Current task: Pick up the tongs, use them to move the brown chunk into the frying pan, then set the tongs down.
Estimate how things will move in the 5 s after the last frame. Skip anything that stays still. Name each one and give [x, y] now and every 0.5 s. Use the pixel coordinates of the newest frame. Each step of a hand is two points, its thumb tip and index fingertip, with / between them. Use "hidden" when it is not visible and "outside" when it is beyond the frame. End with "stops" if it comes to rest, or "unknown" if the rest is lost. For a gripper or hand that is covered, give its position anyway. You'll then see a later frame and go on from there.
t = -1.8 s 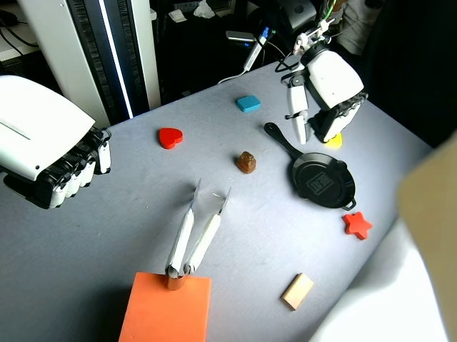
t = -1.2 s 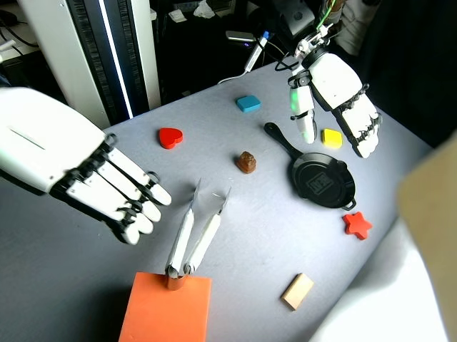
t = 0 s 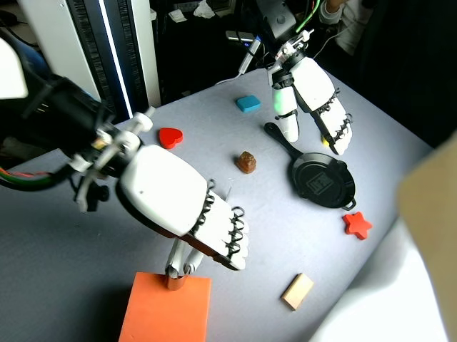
white-handled metal tongs: [194, 235] [194, 235] [194, 235] [194, 235] [194, 235] [190, 234] [180, 229] [178, 229] [179, 227] [189, 213] [202, 195]
orange box: [166, 312] [166, 312] [166, 312] [166, 312] [166, 312] [163, 312] [156, 310] [151, 310] stops
left robot hand: [182, 210]/[245, 229] [179, 219]/[242, 238] [177, 223]/[239, 242] [176, 226]/[237, 245] [176, 227]/[235, 246] [176, 227]/[223, 244] [174, 222]/[204, 234] [172, 222]/[200, 232] [173, 220]/[201, 230] [183, 206]/[211, 216] [195, 188]/[224, 200]
right robot hand: [293, 140]/[338, 153] [295, 140]/[341, 150] [295, 140]/[342, 149] [296, 140]/[342, 150] [296, 140]/[342, 150] [296, 140]/[343, 150] [296, 140]/[343, 150] [296, 140]/[343, 151] [296, 140]/[343, 151] [298, 142]/[346, 153] [302, 145]/[352, 155]

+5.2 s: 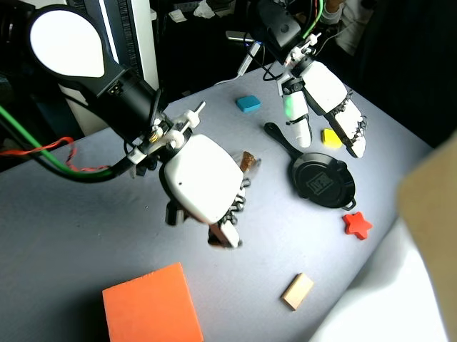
white-handled metal tongs: [209, 187] [219, 174] [221, 170] [220, 169] [215, 168] [211, 167] [211, 167] [211, 164] [207, 165] [210, 170] [214, 170]
left robot hand: [202, 180]/[229, 192] [211, 168]/[236, 180] [212, 164]/[236, 178] [211, 162]/[233, 178] [207, 161]/[228, 178] [203, 160]/[223, 177] [203, 160]/[223, 177] [203, 157]/[223, 174] [199, 158]/[219, 175] [202, 163]/[223, 180] [206, 163]/[226, 181]
right robot hand: [305, 146]/[356, 156] [312, 150]/[364, 159] [323, 152]/[375, 161] [334, 154]/[384, 161] [339, 153]/[389, 160] [344, 152]/[393, 158] [347, 153]/[397, 158] [348, 153]/[399, 158] stops

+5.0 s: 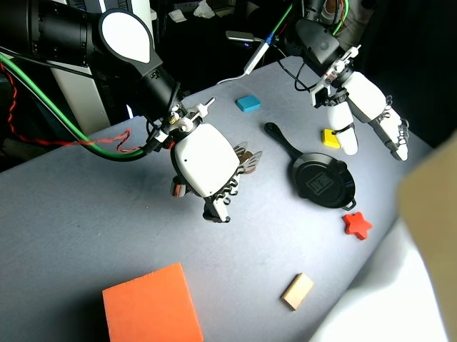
white-handled metal tongs: [214, 170] [211, 172] [212, 173] [212, 173] [211, 172] [212, 171] [220, 169] [244, 172] [282, 183] [306, 198] [304, 202]
brown chunk: [246, 162] [245, 162] [245, 162] [244, 161] [244, 160] [245, 160] [253, 156] [274, 156] [291, 156] hidden hidden
left robot hand: [206, 163]/[226, 181] [204, 165]/[223, 182] [205, 166]/[224, 183] [205, 166]/[222, 182] [205, 166]/[221, 181] [206, 165]/[221, 180] [214, 163]/[231, 178] [237, 165]/[256, 180] [275, 176]/[295, 190] [299, 190]/[320, 204] [296, 195]/[319, 208]
right robot hand: [351, 153]/[401, 159] [351, 154]/[401, 160] [345, 154]/[396, 161] [343, 154]/[394, 162] [341, 154]/[392, 162] [340, 154]/[390, 162] [340, 153]/[391, 161] [345, 154]/[396, 161] [359, 153]/[409, 158] [370, 147]/[420, 150] [372, 142]/[422, 145]

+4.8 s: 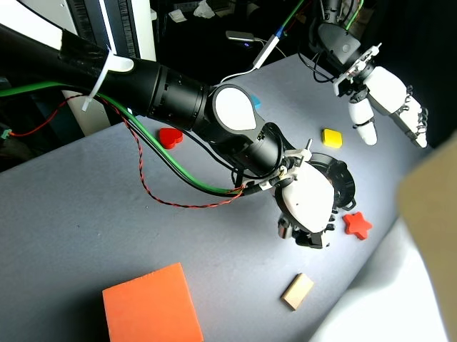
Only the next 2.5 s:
white-handled metal tongs: [306, 204] [302, 199] [257, 186] [234, 187] [228, 187] [226, 187]
left robot hand: [298, 196]/[319, 209] [293, 192]/[319, 207] [249, 180]/[275, 192] [225, 181]/[251, 191] [217, 182]/[243, 193] [213, 182]/[239, 196]
right robot hand: [371, 143]/[421, 146] [373, 141]/[423, 143] [351, 154]/[403, 163] [334, 158]/[384, 171] [326, 159]/[372, 175] [320, 159]/[362, 178]

